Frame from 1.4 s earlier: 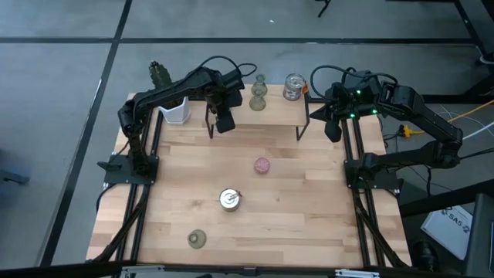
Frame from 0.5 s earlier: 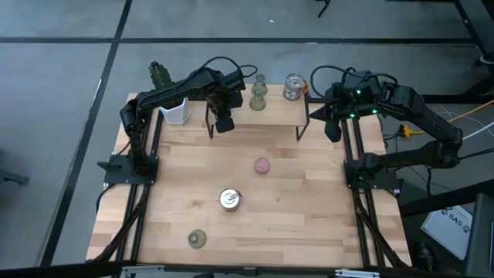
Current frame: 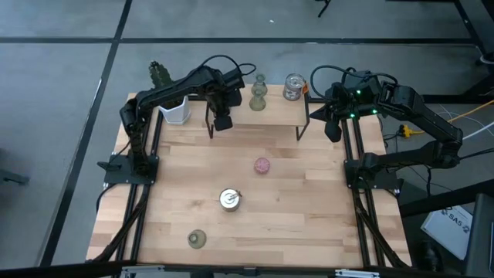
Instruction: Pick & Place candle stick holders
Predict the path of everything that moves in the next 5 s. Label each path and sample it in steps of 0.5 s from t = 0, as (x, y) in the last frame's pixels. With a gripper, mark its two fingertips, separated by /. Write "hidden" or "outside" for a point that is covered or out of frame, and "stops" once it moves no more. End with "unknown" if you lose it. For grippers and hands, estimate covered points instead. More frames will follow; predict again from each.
robot's left gripper: (225, 116)/(225, 116) (222, 110)/(222, 110) (220, 106)/(220, 106) (219, 106)/(219, 106) (237, 115)/(237, 115) (250, 143)/(250, 143) (245, 150)/(245, 150) (241, 145)/(241, 145) stops
robot's right gripper: (310, 116)/(310, 116) (310, 116)/(310, 116) (310, 116)/(310, 116) (310, 116)/(310, 116) (310, 116)/(310, 116) (310, 117)/(310, 117) (311, 117)/(311, 117) (311, 117)/(311, 117) (311, 118)/(311, 117) (307, 127)/(307, 127) (298, 139)/(298, 139)

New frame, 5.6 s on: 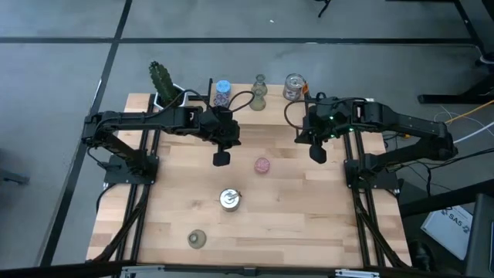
pink glass candle holder: (262, 165) (262, 165) (262, 165) (262, 165) (262, 165) (262, 165) (262, 165) (262, 165) (259, 165) (251, 164) (249, 164)
robot's left gripper: (240, 144)/(240, 144) (240, 144)/(240, 144) (240, 144)/(240, 144) (240, 144)/(240, 144) (240, 144)/(240, 144) (240, 144)/(240, 144) (240, 144)/(240, 144) (240, 144)/(240, 144) (236, 137)/(236, 137) (232, 132)/(232, 132) (232, 132)/(232, 132)
robot's right gripper: (295, 141)/(295, 141) (292, 149)/(292, 149) (293, 155)/(293, 155) (291, 156)/(291, 156) (286, 158)/(286, 158) (280, 160)/(280, 160) (276, 164)/(276, 164) (274, 167)/(274, 167) (269, 166)/(269, 166) (259, 164)/(259, 164) (253, 162)/(253, 162)

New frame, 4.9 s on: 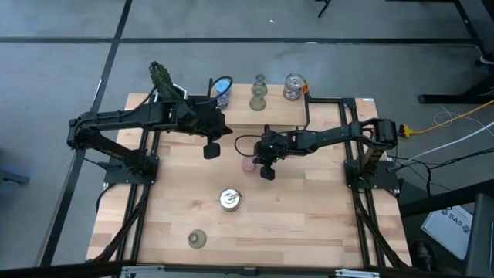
robot's left gripper: (232, 132)/(232, 132) (232, 132)/(232, 132) (232, 132)/(232, 132) (238, 136)/(238, 140) (241, 139)/(241, 153) (244, 147)/(243, 163) (248, 153)/(246, 170) (252, 152)/(249, 170) stops
robot's right gripper: (253, 162)/(253, 162) (261, 165)/(261, 165) (262, 158)/(262, 158) (275, 141)/(275, 141) (286, 137)/(286, 137) stops

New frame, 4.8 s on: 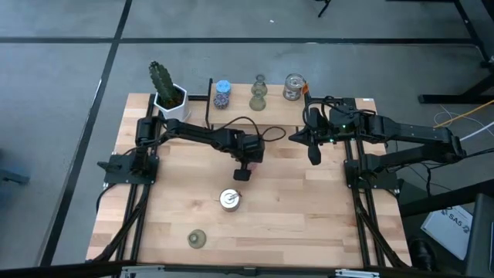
pink glass candle holder: (249, 164) (249, 164) (249, 164) (249, 164) (249, 164) (248, 164) (248, 161) (248, 151) (243, 132) (236, 118) (228, 114)
robot's left gripper: (255, 155)/(251, 173) (252, 156)/(248, 174) (252, 158)/(249, 174) (252, 159)/(249, 173) (252, 159)/(249, 173) (251, 159)/(248, 172) (250, 158)/(247, 171) (255, 147)/(252, 161) (251, 130)/(250, 144) (233, 110)/(235, 124) (226, 107)/(230, 120)

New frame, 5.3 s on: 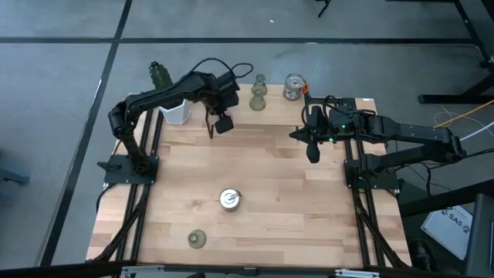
robot's left gripper: (224, 111)/(228, 123) (217, 106)/(223, 119) (216, 105)/(222, 117) (216, 105)/(222, 118) (215, 105)/(222, 118) (215, 103)/(222, 117) (216, 105)/(222, 120) (232, 132)/(229, 149) (239, 152)/(233, 169) (240, 164)/(232, 181) (236, 181)/(224, 200)

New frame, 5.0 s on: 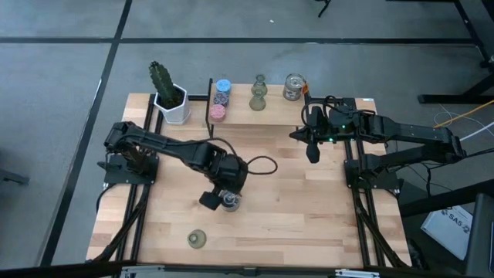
glass jar with silver lid: (230, 200) (230, 200) (230, 200) (233, 201) (238, 202) (244, 203) (245, 203) (267, 198) (277, 192) (283, 189) (283, 189)
robot's left gripper: (236, 181)/(224, 200) (219, 192)/(210, 205) (214, 195)/(210, 202) (220, 196)/(219, 198) (231, 197)/(231, 197) (228, 199)/(228, 199) (234, 207)/(234, 207) (257, 204)/(257, 204) (272, 186)/(272, 186) (269, 172)/(269, 172) (258, 162)/(258, 162)
robot's right gripper: (290, 135)/(290, 135) (291, 137)/(291, 137) (292, 138)/(292, 138) (292, 138)/(292, 138) (292, 138)/(292, 138) (292, 138)/(292, 138) (292, 138)/(292, 138) (292, 138)/(292, 138) (292, 138)/(292, 138) (293, 144)/(293, 144) (294, 158)/(294, 158)

